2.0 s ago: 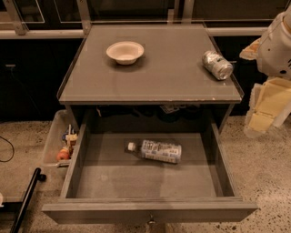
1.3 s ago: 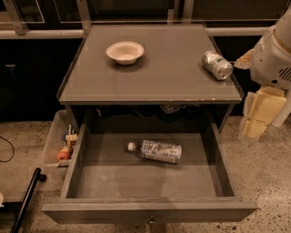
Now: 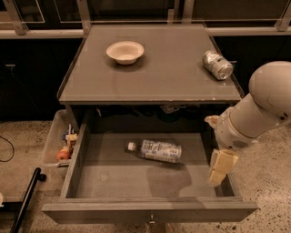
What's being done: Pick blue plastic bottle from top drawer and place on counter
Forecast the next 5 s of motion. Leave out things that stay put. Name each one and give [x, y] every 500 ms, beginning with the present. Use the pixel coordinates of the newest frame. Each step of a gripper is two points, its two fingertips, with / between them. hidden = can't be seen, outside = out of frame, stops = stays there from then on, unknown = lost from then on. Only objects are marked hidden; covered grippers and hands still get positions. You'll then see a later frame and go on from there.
clear plastic bottle with blue label: [156, 151] [156, 151] [156, 151] [156, 151] [156, 151] [156, 151] [156, 151] [155, 152] [154, 153] [158, 154] [166, 147]
robot gripper: [212, 184]/[205, 119] [209, 185]/[202, 121] [192, 183]/[190, 122] [175, 180]/[178, 122] [163, 177]/[169, 122] [157, 177]/[164, 125] [153, 176]/[161, 128] [150, 169]/[158, 135] [151, 160]/[155, 141] [155, 161]/[158, 142] [163, 155]/[166, 134]

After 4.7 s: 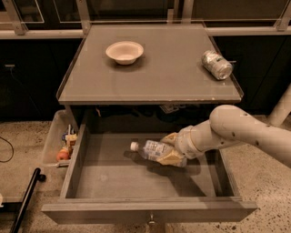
clear plastic bottle with blue label: [160, 153] [169, 144] [179, 131] [186, 116] [186, 102] [179, 70] [170, 57] [162, 54] [159, 59] [162, 63] [167, 66]
robot gripper: [157, 160]/[161, 141] [167, 153]/[168, 131] [176, 141]/[177, 117] [183, 126]/[183, 101] [184, 112]/[184, 86] [179, 81]/[178, 55] [170, 68]/[169, 43] [162, 63]/[161, 41] [157, 66]/[159, 47] [159, 68]/[162, 51] [164, 70]/[168, 54]

